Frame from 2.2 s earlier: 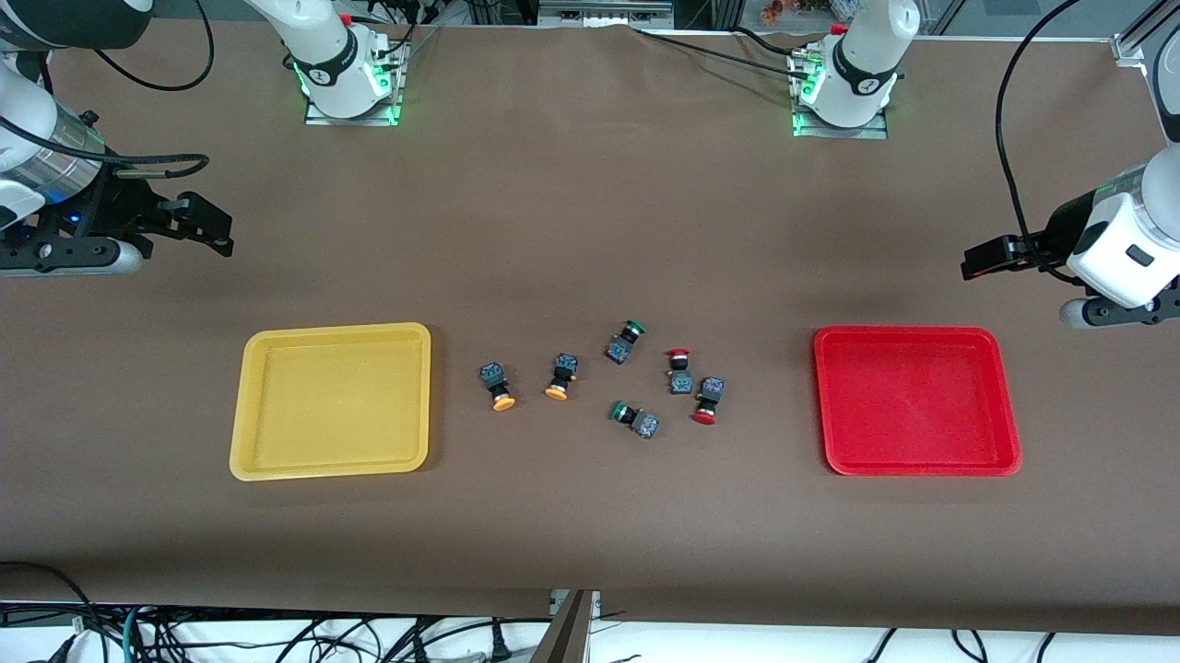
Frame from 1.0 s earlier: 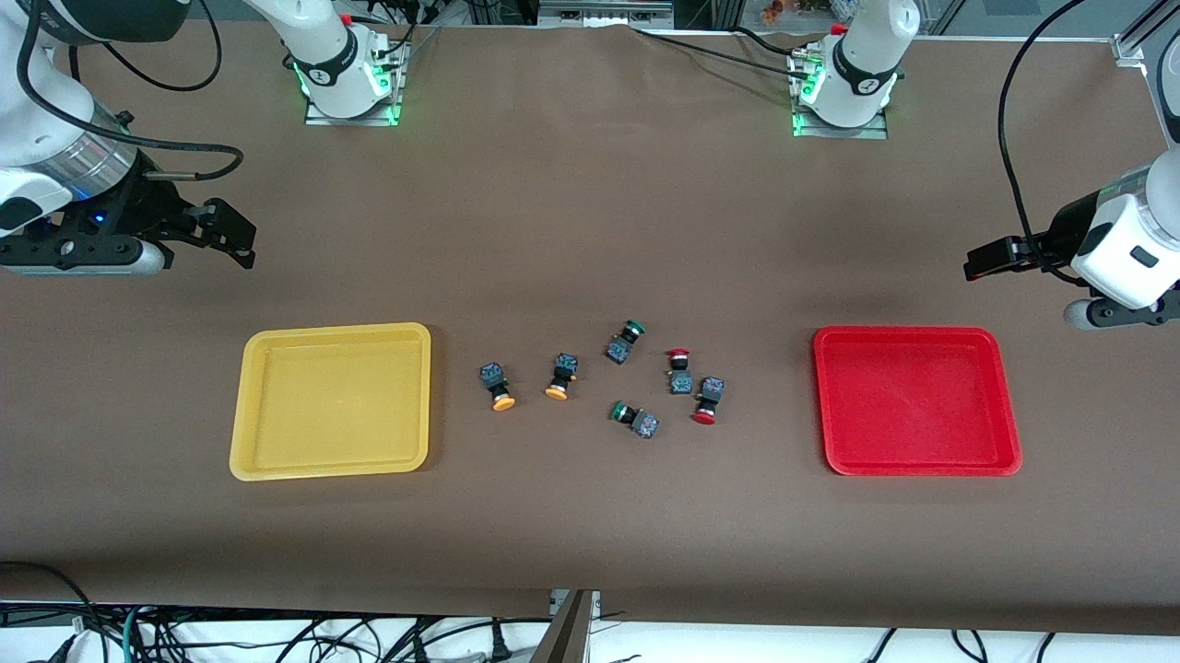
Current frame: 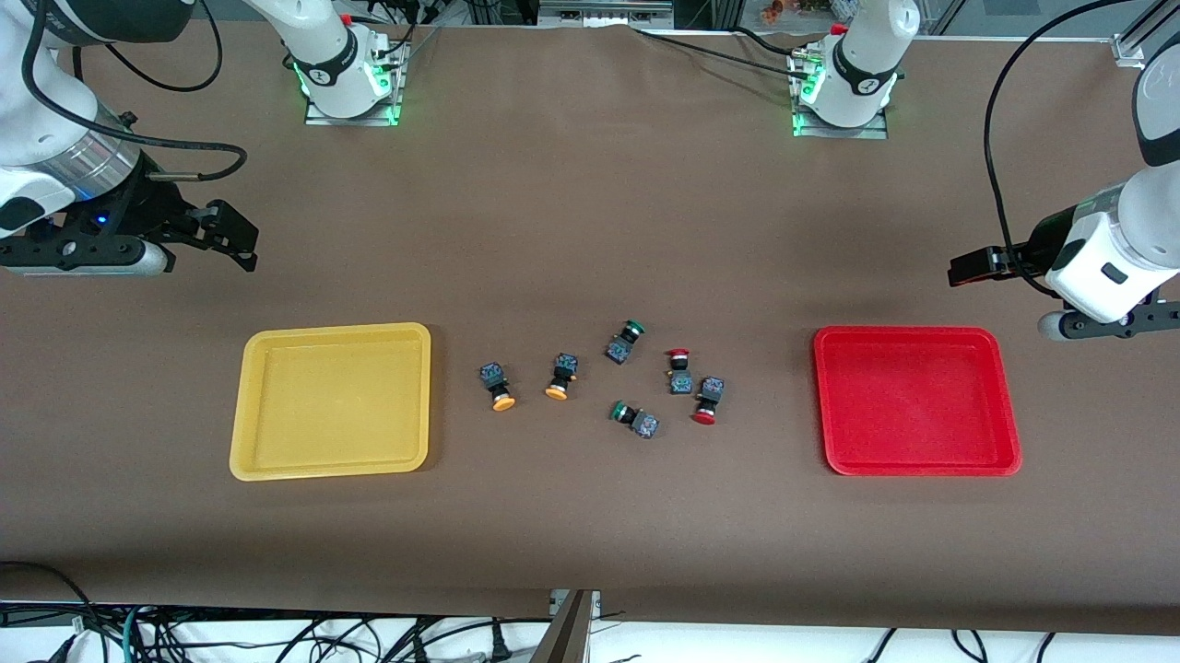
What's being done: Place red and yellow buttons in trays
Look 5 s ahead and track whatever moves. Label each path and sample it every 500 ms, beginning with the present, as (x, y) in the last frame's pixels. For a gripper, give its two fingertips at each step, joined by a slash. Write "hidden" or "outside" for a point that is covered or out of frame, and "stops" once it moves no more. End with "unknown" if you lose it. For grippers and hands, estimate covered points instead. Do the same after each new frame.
yellow push button: (496, 385) (496, 385) (496, 385) (496, 385) (496, 385) (496, 385) (496, 385) (496, 386) (488, 394) (403, 407) (340, 406)
red push button: (678, 370) (678, 370) (678, 370) (678, 370) (678, 370) hidden hidden hidden hidden (937, 390) (952, 384)
robot's left gripper: (951, 278)/(1019, 271) (885, 321)/(945, 318) (746, 375)/(798, 366) (670, 376)/(720, 368) (658, 372)/(706, 366) (650, 373)/(697, 367) (651, 376)/(692, 370) (667, 379)/(687, 377) (700, 385)/(722, 381) (868, 401)/(892, 401) (952, 384)/(974, 384)
robot's right gripper: (175, 266)/(250, 266) (175, 267)/(250, 266) (175, 280)/(250, 279) (269, 323)/(334, 318) (375, 359)/(429, 356) (454, 354)/(504, 348) (468, 367)/(515, 357) (474, 371)/(510, 363) (478, 381)/(499, 377) (404, 398)/(427, 394) (309, 395)/(333, 390)

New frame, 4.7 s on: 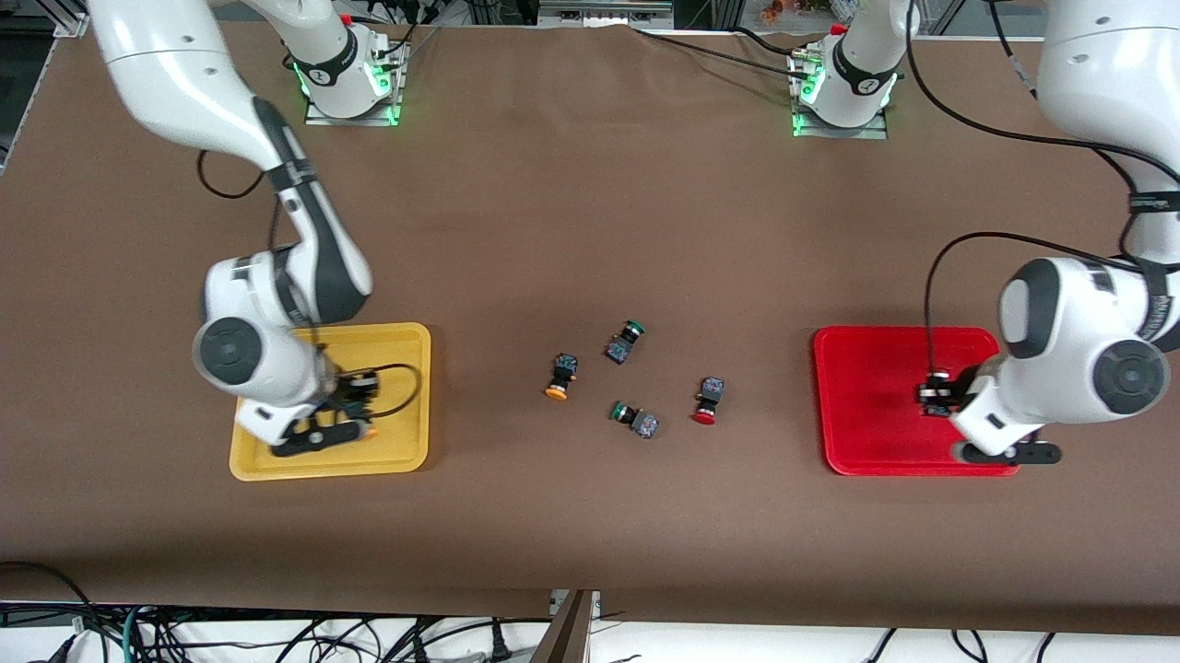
yellow push button: (356, 411) (330, 403) stops
yellow push button: (560, 376) (560, 376) (560, 376) (559, 376) (553, 377) (548, 377) (506, 381) (446, 386) (387, 392) stops
red push button: (937, 390) (962, 379) (958, 378) (955, 378) (954, 379) (953, 381) (953, 381) (953, 381) (953, 381) hidden hidden
robot's left gripper: (918, 398)/(942, 397) (948, 386)/(969, 386) (944, 383)/(964, 384) (919, 387)/(959, 390) (832, 399)/(881, 411) (708, 389)/(757, 406) (694, 393)/(740, 411) (685, 389)/(718, 401) (749, 416)/(772, 420) (848, 393)/(872, 393) (864, 379)/(885, 380)
robot's right gripper: (344, 402)/(367, 397) (312, 396)/(348, 388) (400, 393)/(449, 390) (523, 371)/(567, 379) (540, 372)/(581, 382) (550, 377)/(572, 383) (524, 392)/(542, 395) (395, 404)/(415, 402) (373, 387)/(403, 385) (344, 391)/(393, 391) (222, 302)/(288, 299)

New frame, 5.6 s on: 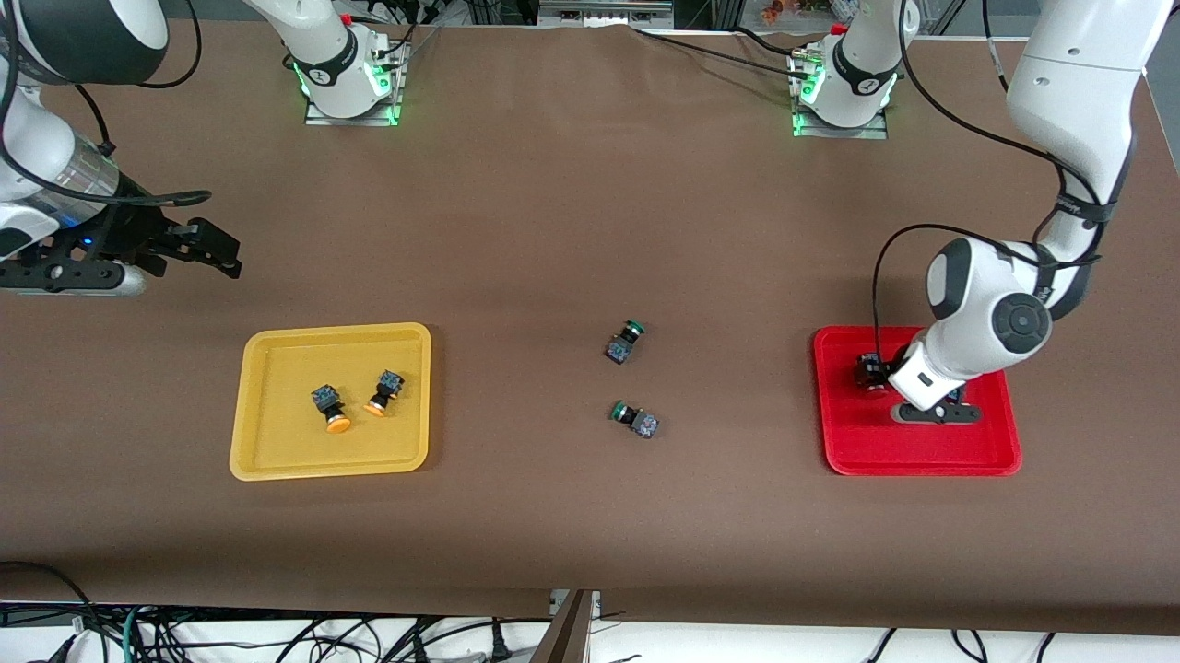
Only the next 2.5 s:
robot's left gripper: (859, 382)/(895, 383) (919, 404)/(979, 405) (965, 370)/(1033, 370) (992, 268)/(1068, 266) (976, 249)/(1045, 247) (980, 269)/(1050, 267)

